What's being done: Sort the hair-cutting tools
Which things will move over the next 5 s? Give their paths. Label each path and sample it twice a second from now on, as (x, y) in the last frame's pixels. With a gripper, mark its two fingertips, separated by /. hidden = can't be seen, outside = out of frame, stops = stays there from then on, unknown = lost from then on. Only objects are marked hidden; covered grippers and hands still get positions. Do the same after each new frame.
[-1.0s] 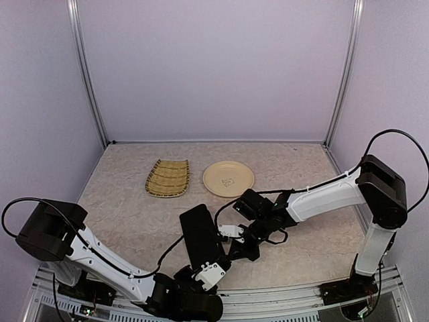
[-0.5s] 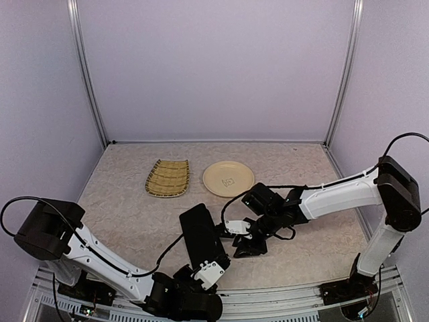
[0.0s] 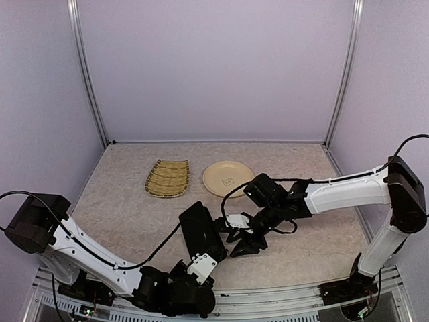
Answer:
black zippered case: (202, 235) (202, 233) (202, 233) (208, 243) (216, 254) (218, 257) (217, 254) (213, 257) (212, 258) (212, 257) (215, 257)
robot's left gripper: (207, 261)/(208, 262) (207, 260)/(208, 260) (208, 260)/(209, 261) (214, 276)/(214, 277) (217, 288)/(217, 289) (213, 289)/(213, 289) (186, 272)/(199, 287) (216, 255)/(231, 269) (223, 256)/(234, 268) (235, 258)/(238, 262) (236, 256)/(240, 262)
robot's right gripper: (231, 256)/(228, 242) (227, 257)/(225, 248) (227, 251)/(227, 250) (240, 262)/(239, 261) (241, 250)/(241, 250) (245, 231)/(245, 231) (256, 239)/(256, 238) (253, 265)/(253, 264) stops

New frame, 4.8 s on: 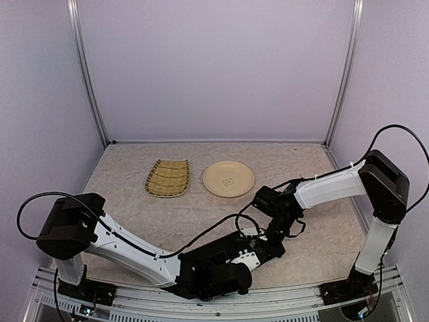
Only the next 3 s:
black zippered case: (214, 257) (216, 257) (216, 263) (215, 266) (213, 263) (211, 260) (210, 258)
robot's left gripper: (238, 258)/(239, 260) (238, 257)/(239, 259) (235, 267)/(236, 268) (239, 271)/(239, 272) (234, 258)/(235, 264) (237, 243)/(241, 261) (176, 156)/(199, 168)
robot's right gripper: (256, 266)/(255, 265) (256, 264)/(256, 263) (259, 252)/(259, 252) (254, 248)/(254, 246) (267, 208)/(269, 199) (270, 180)/(275, 167) (292, 156)/(311, 137)

